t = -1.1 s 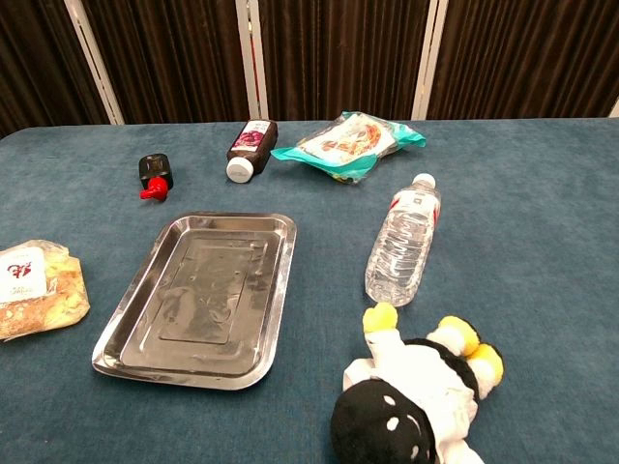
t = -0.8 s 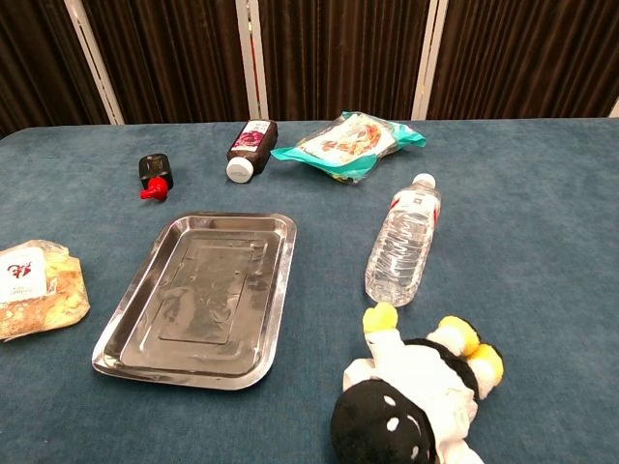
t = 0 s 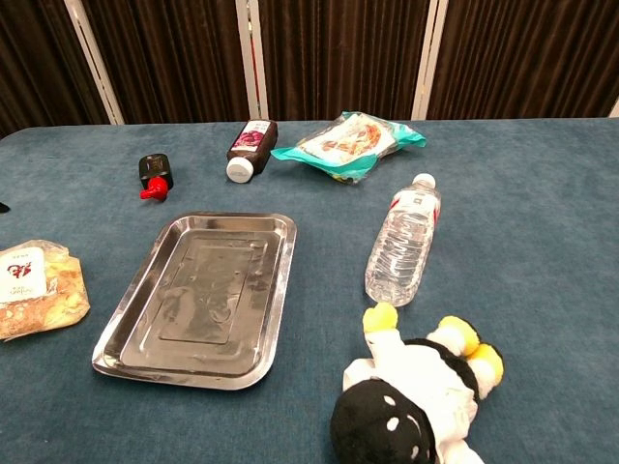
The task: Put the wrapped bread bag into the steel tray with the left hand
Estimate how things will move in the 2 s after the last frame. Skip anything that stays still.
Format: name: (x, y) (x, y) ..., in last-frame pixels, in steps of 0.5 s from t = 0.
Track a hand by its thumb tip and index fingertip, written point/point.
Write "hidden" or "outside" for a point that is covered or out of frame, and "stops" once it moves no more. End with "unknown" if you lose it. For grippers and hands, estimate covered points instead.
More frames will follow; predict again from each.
wrapped bread bag: (37, 289) (37, 286) (34, 202) (140, 245) (168, 300)
left robot hand: (0, 290)/(9, 209) (11, 300)/(15, 236) outside (117, 253)/(130, 190) (96, 247)/(128, 132)

